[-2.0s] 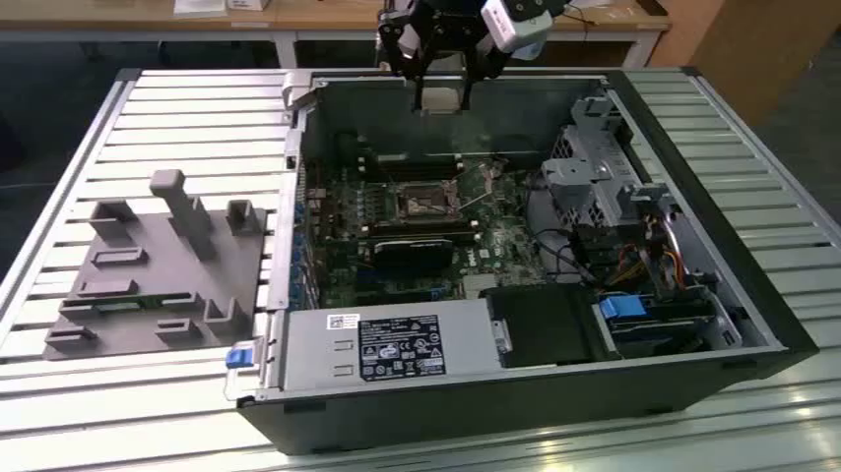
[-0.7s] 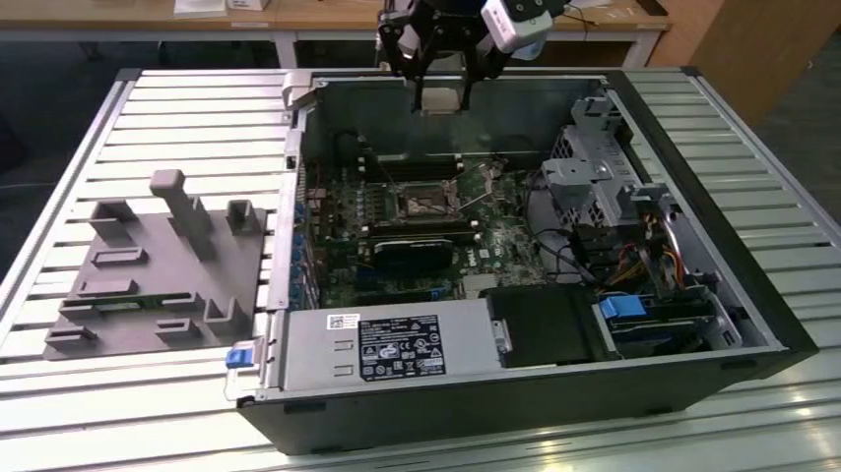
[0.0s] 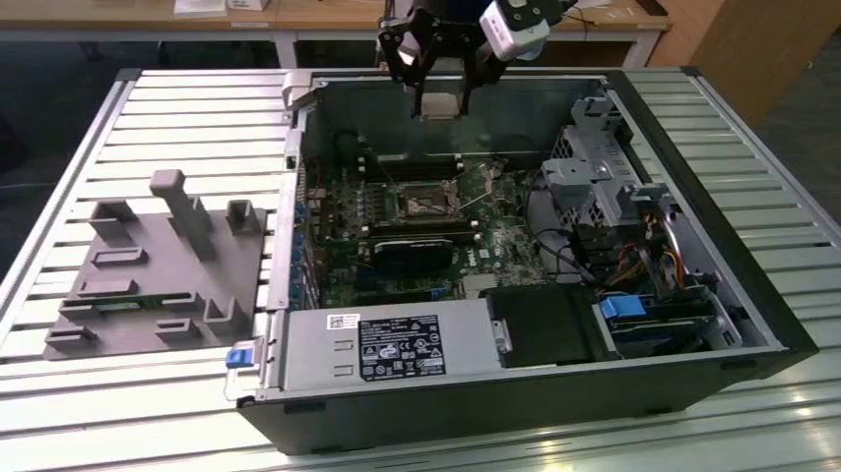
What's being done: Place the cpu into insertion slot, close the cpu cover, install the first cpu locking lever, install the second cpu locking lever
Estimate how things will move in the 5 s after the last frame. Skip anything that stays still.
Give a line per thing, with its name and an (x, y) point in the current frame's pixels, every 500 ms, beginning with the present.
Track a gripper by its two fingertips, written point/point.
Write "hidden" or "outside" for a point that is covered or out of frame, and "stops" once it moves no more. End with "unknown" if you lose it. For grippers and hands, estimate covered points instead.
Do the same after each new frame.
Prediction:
silver CPU chip: (440, 106) (439, 111) (438, 115) (438, 119) (438, 124) (438, 130) (436, 135) (436, 140) (436, 144) stops
gripper: (456, 123)/(420, 123) (455, 127)/(419, 127) (455, 131)/(419, 131) (454, 135)/(419, 135) (454, 139)/(419, 140) (453, 145)/(418, 145) (452, 150)/(418, 150) (451, 154)/(417, 155) (451, 158)/(418, 157) stops

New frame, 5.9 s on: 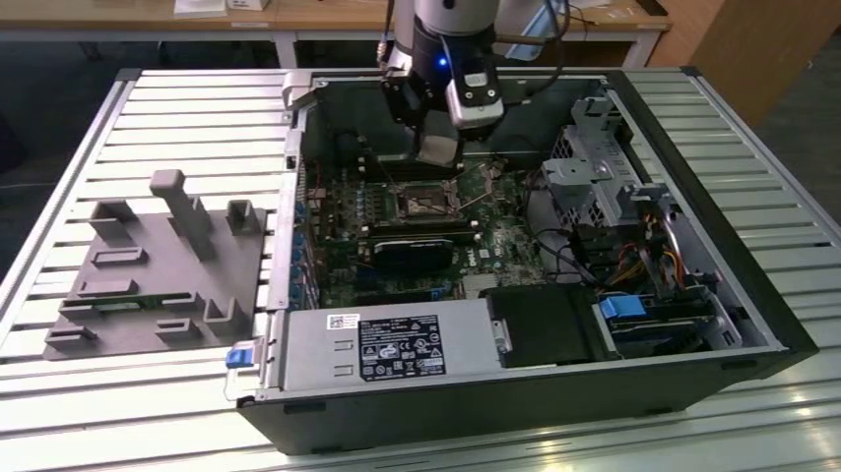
silver CPU chip: (436, 151) (437, 153) (437, 155) (437, 156) (438, 158) (438, 161) (439, 163) (440, 166) (440, 168) stops
gripper: (454, 166)/(421, 158) (454, 169)/(422, 159) (454, 171)/(424, 160) (454, 174)/(425, 161) (454, 177)/(427, 162) (454, 180)/(428, 163) (454, 183)/(430, 165) (453, 187)/(432, 167) (453, 190)/(433, 169) stops

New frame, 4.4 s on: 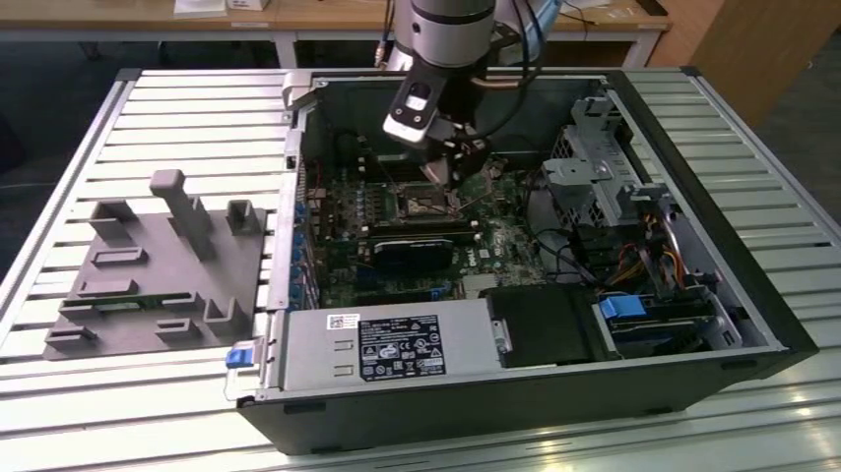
silver CPU chip: (440, 170) (442, 173) (442, 175) (443, 176) (443, 179) (440, 181) (436, 183) (433, 185) stops
gripper: (452, 193)/(435, 171) (451, 196)/(436, 173) (450, 198)/(438, 174) (449, 200)/(440, 176) (448, 202)/(441, 178) (445, 203)/(439, 179) (440, 206)/(435, 182) (435, 208)/(430, 184) stops

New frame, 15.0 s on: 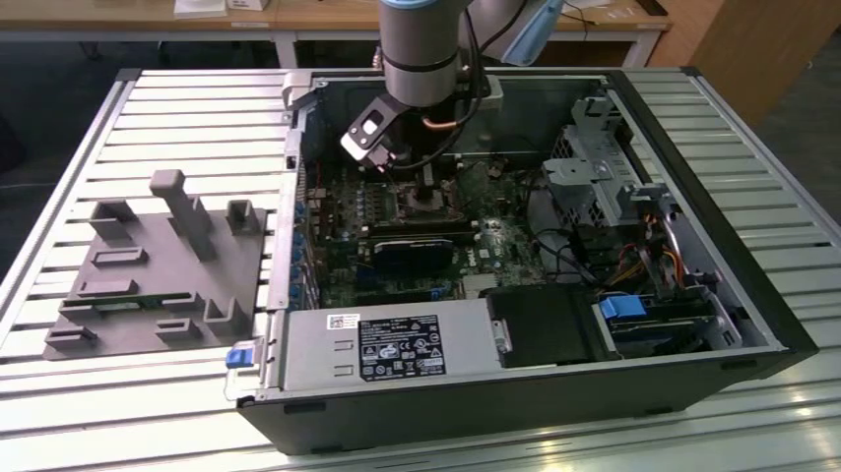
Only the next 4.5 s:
gripper: (424, 202)/(424, 202) (425, 202)/(425, 201) (425, 200)/(425, 200) (426, 195)/(426, 195) (427, 189)/(427, 188) (427, 183)/(427, 182) stops

